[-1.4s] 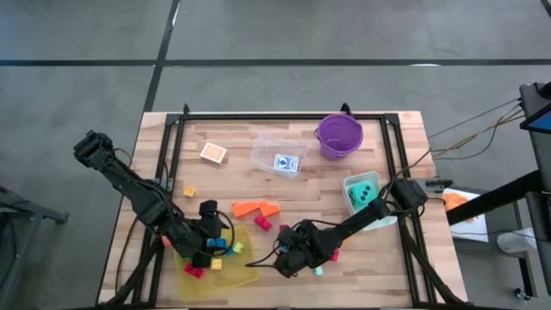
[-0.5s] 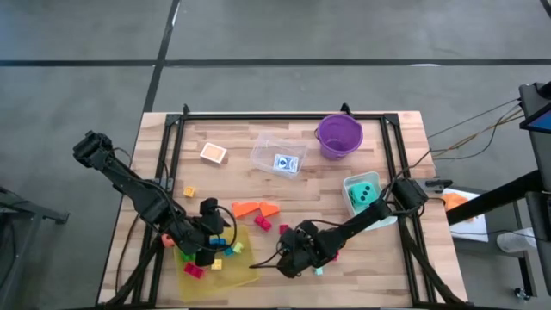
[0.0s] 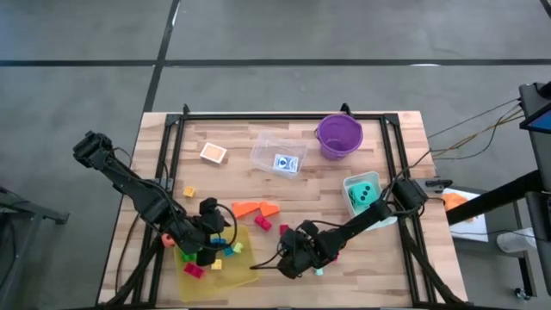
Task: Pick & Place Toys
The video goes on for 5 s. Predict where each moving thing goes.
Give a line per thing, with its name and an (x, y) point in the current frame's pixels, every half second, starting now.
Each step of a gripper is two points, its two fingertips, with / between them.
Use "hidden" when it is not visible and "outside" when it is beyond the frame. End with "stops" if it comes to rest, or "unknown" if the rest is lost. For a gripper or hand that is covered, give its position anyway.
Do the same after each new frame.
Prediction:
small teal-blue building block: hidden hidden hidden (256, 229) (254, 225) (254, 225) (241, 229) hidden hidden hidden hidden
robot's left gripper: (231, 226)/(230, 245) (238, 225)/(241, 241) (248, 228)/(251, 243) (254, 224)/(256, 238) (261, 224)/(263, 234) (261, 228)/(262, 232) (248, 232)/(249, 236) (232, 244)/(233, 248) (234, 264)/(235, 269) (232, 261)/(233, 265) (228, 257)/(228, 261)
robot's right gripper: (285, 248)/(288, 242) (279, 248)/(282, 241) (265, 239)/(268, 231) (255, 234)/(258, 226) (253, 232)/(256, 224) (251, 237)/(257, 221) (257, 248)/(263, 230) (271, 251)/(278, 234) (272, 255)/(279, 237) stops

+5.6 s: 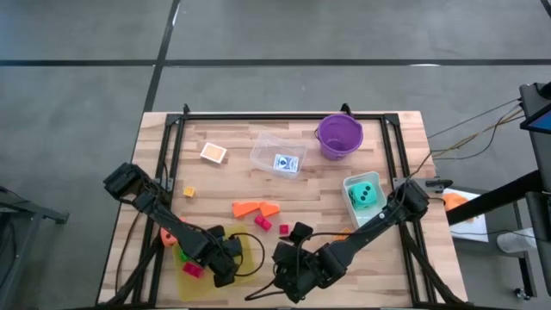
robot's left gripper: (227, 257)/(228, 261) (227, 253)/(231, 272) (224, 250)/(228, 271) (196, 198)/(210, 212) (211, 149)/(221, 164) (215, 139)/(220, 157) (209, 146)/(209, 164) (210, 137)/(209, 155) (213, 140)/(211, 158) (217, 139)/(215, 159) (216, 139)/(216, 159)
robot's right gripper: (274, 256)/(280, 239) (274, 257)/(280, 239) (274, 258)/(280, 240) (273, 258)/(280, 240) (280, 258)/(285, 240) (281, 252)/(285, 234) stops

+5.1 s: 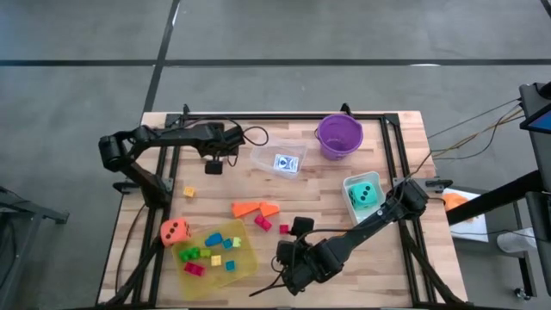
robot's left gripper: (217, 139)/(216, 159) (219, 138)/(215, 157) (223, 146)/(217, 165) (223, 146)/(218, 164) (219, 149)/(214, 166) (219, 149)/(217, 167) (219, 153)/(216, 167) (218, 154)/(216, 167) (220, 154)/(222, 167) (224, 158)/(224, 158) (211, 145)/(219, 150)

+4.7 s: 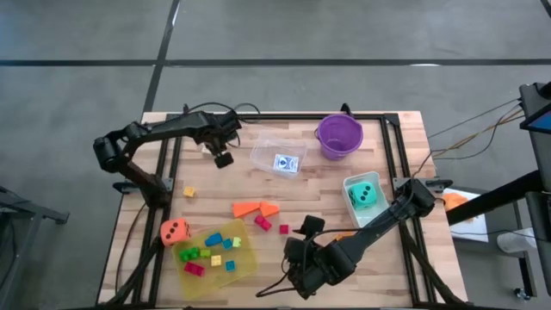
robot's left gripper: (219, 147)/(220, 149) (204, 146)/(218, 153) (204, 145)/(217, 153) (214, 145)/(217, 158) (217, 141)/(216, 160) (221, 138)/(220, 157) (220, 136)/(220, 155) (218, 144)/(219, 161) (217, 152)/(215, 170) (218, 156)/(214, 175) (222, 160)/(217, 175)

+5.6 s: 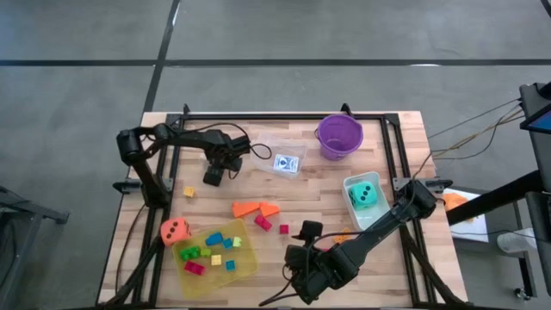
orange and white card box: hidden hidden hidden (240, 146) (246, 144) (263, 140) (273, 145) (282, 149) (286, 149) stops
robot's left gripper: (219, 162)/(216, 169) (213, 165)/(212, 167) (225, 155)/(225, 158) (242, 150)/(243, 152) (252, 148)/(253, 150) (271, 142)/(272, 145) (286, 147)/(287, 150) (291, 159)/(291, 162) (294, 157)/(294, 159) stops
robot's right gripper: (290, 256)/(293, 237) (289, 256)/(293, 238) (288, 256)/(292, 238) (293, 240)/(301, 224) (304, 230)/(315, 215) (312, 224)/(324, 211) stops

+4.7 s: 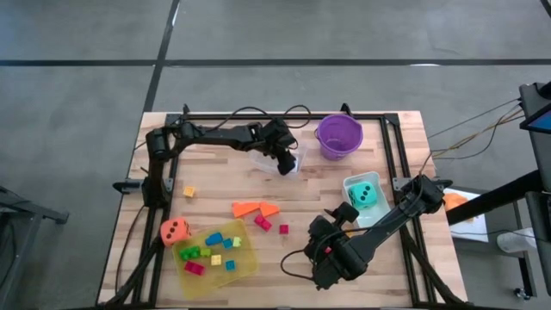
robot's left gripper: (292, 156)/(293, 158) (291, 155)/(293, 157) (289, 154)/(292, 160) (287, 156)/(290, 160) (285, 156)/(289, 163) (283, 153)/(290, 164) (283, 151)/(289, 162) (279, 150)/(286, 161) (279, 148)/(285, 159) (267, 159)/(269, 162) (242, 189)/(242, 191)

